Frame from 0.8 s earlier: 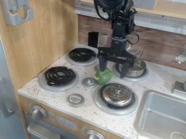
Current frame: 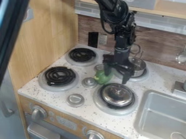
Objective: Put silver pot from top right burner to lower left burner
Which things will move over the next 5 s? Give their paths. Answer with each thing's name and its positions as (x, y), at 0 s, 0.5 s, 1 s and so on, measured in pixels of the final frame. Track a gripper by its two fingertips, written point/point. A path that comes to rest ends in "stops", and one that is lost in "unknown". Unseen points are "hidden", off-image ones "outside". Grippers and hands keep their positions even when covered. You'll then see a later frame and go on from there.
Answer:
silver pot: (132, 67) (132, 67) (132, 67) (132, 67) (128, 68) (123, 69) (109, 68) (82, 66) (66, 68) (59, 70) (52, 71)
green bell pepper: (104, 76) (104, 76) (104, 76) (104, 76) (104, 76) (102, 78) (100, 78) (101, 76) stops
black robot gripper: (107, 75)/(124, 84) (120, 67)/(136, 75) (130, 63)/(146, 70) (132, 68)/(143, 75) (133, 72)/(139, 78) (132, 74)/(135, 79) (119, 72)/(122, 76) (90, 70)/(93, 74) (73, 72)/(76, 76) (68, 75)/(70, 79) (62, 76)/(65, 81)

